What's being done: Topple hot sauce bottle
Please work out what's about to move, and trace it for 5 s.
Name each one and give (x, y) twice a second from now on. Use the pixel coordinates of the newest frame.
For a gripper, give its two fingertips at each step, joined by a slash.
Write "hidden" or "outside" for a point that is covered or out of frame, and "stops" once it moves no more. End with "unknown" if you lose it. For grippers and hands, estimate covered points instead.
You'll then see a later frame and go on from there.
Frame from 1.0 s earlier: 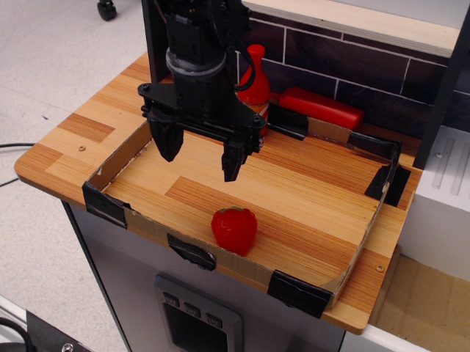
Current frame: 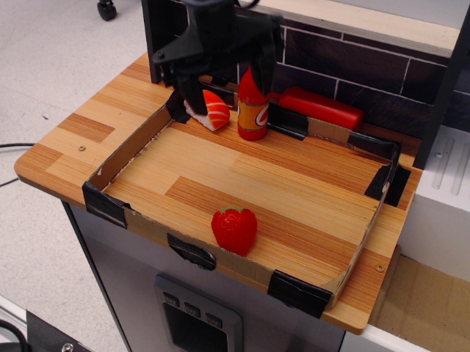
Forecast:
red hot sauce bottle with yellow label: (253, 97) (253, 97) (253, 97) (253, 97) (253, 99) (257, 108) (269, 125) (225, 136) (234, 142) (244, 157) (241, 164)
black robot gripper: (201, 114)/(265, 94) (218, 83)/(272, 54) (226, 67)/(270, 37) (224, 80)/(262, 52) (244, 72)/(258, 62) (249, 85)/(264, 73) (261, 100)/(279, 88) (238, 129)/(253, 117) (262, 161)/(273, 146) (280, 184)/(287, 168) (278, 193)/(286, 174)

